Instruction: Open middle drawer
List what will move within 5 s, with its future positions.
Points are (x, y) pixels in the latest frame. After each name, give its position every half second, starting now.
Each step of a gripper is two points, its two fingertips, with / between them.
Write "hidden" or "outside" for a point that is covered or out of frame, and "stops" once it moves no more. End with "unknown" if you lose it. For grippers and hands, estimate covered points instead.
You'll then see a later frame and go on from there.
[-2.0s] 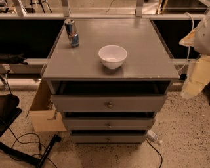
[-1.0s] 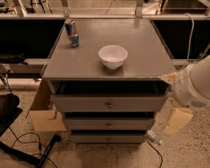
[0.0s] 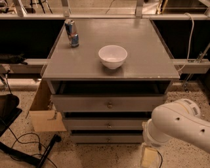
robot gripper: (143, 124)/(144, 167) (140, 122)/(141, 163) (137, 120)/(138, 159) (128, 121)/(129, 155) (123, 124)/(125, 156) (124, 122)/(125, 154) (124, 121)/(125, 151) (125, 119)/(125, 148) (126, 118)/(125, 147) (126, 118)/(125, 146) (126, 118)/(124, 144)

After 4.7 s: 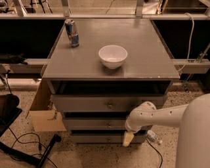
gray wooden drawer with knob: (109, 122) (109, 122) (109, 123) (109, 124) (109, 125) (109, 127) (109, 128) (109, 129) (109, 131) (109, 131) (109, 133)
robot gripper: (127, 118)/(125, 146) (126, 120)/(124, 143) (126, 125)/(125, 140) (126, 129)/(125, 135) (127, 129)/(127, 133) (127, 131)/(127, 134) (127, 132)/(127, 136) (128, 135)/(128, 138) (129, 137)/(129, 140) (129, 137)/(129, 141) (130, 140)/(130, 144)

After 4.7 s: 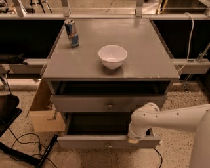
gray wooden drawer with knob: (109, 132) (109, 133) (109, 134) (109, 134) (109, 134) (109, 134) (109, 134) (109, 135) (109, 139) stops
robot gripper: (130, 138)/(129, 142) (131, 141)/(131, 145) (131, 142)/(132, 146) (132, 142)/(132, 147) (132, 135)/(135, 156) (132, 131)/(136, 160) (133, 134)/(137, 164) (134, 142)/(137, 167) (136, 152)/(137, 164) (136, 154)/(136, 161) (136, 155)/(136, 160)

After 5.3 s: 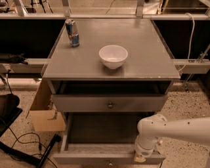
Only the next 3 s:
robot gripper: (136, 155)/(136, 160) (136, 155)/(136, 160) (136, 155)/(137, 160) (136, 155)/(137, 160) (136, 155)/(137, 160) (137, 150)/(139, 163) (138, 141)/(144, 167)

